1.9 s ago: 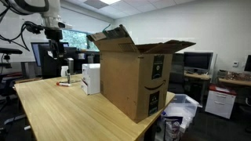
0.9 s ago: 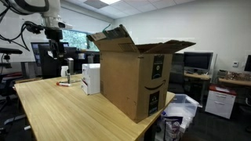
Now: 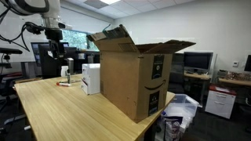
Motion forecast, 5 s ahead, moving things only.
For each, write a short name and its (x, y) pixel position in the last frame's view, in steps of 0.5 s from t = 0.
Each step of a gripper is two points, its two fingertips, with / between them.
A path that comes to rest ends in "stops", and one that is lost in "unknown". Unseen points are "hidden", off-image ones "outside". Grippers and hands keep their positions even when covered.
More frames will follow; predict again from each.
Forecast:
black marker: (69, 77) (69, 77) (69, 77) (69, 77) (69, 77) (68, 77) (67, 77) (66, 76) (61, 68) (55, 60) (53, 54)
gripper: (61, 61)/(56, 59) (62, 63)/(56, 60) (63, 66)/(56, 64) (66, 69)/(58, 67) (70, 71)/(61, 69) (72, 73)/(65, 71) (69, 73)/(66, 73) (67, 73)/(65, 73) (60, 66)/(58, 66) (54, 55)/(52, 55) (54, 51)/(52, 50)

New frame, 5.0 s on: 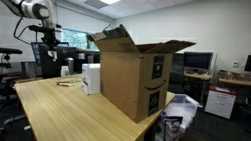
black marker: (53, 54) (58, 53) (62, 56) (62, 58) (62, 60) (62, 61) (62, 64) (62, 65) (60, 67) hidden hidden
white cup: (65, 72) (65, 72) (65, 72) (65, 72) (65, 72) (65, 72) (64, 72) (63, 73) (62, 74) stops
gripper: (54, 51)/(52, 50) (59, 50)/(57, 49) (63, 52)/(61, 52) (62, 54)/(60, 54) (62, 56)/(60, 55) (62, 57)/(60, 57) (63, 60)/(61, 60) (63, 63)/(60, 63) (60, 63)/(58, 63) (58, 61)/(52, 60) (63, 57)/(55, 55)

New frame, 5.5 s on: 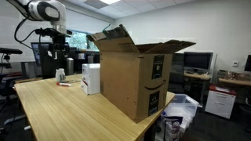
gripper: (65, 60)/(54, 59) (62, 68)/(48, 66) (59, 73)/(43, 71) (61, 75)/(47, 74) (65, 77)/(51, 76) (66, 78)/(52, 78) (67, 80)/(53, 80) (67, 80)/(53, 80) (66, 83)/(52, 83) (64, 83)/(51, 84) (62, 84)/(55, 84)

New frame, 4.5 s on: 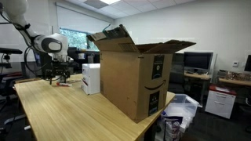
red-capped marker: (64, 84) (63, 84) (63, 85) (61, 84) (59, 82) (60, 80) (61, 76) (63, 74) (65, 69) (65, 64) (60, 58)
gripper: (64, 83)/(51, 84) (62, 84)/(55, 84) (61, 84)/(58, 84) (60, 83)/(57, 83) (59, 80)/(56, 80) (61, 77)/(59, 77) (63, 73)/(61, 72) (65, 71)/(63, 70) (68, 65)/(65, 65) (67, 59)/(65, 58) (62, 53)/(60, 53)

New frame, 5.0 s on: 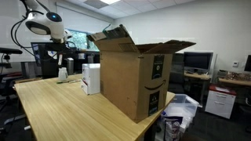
red-capped marker: (60, 58) (60, 59) (60, 59) (61, 61) (62, 62) (63, 64) (64, 66) (65, 68) (64, 69) (64, 70) (63, 71)
gripper: (62, 53)/(60, 53) (61, 52)/(58, 51) (62, 51)/(59, 51) (62, 53)/(60, 52) (63, 54)/(61, 53) (65, 55)/(63, 55) (66, 57)/(64, 56) (67, 58)/(65, 57) (67, 61)/(65, 61) (69, 64)/(63, 63) (69, 66)/(59, 65)

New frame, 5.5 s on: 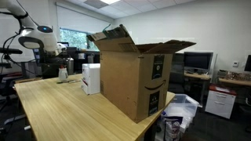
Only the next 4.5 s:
red-capped marker: (62, 71) (64, 72) (66, 72) stops
white cup: (63, 74) (65, 75) (68, 75) (70, 75) stops
gripper: (64, 68)/(52, 68) (67, 73)/(55, 74) (69, 67)/(57, 70) (68, 60)/(56, 63) (70, 62)/(57, 64) (72, 66)/(61, 65) (74, 71)/(65, 69) (72, 76)/(64, 74) (70, 78)/(62, 77) (66, 83)/(58, 81)

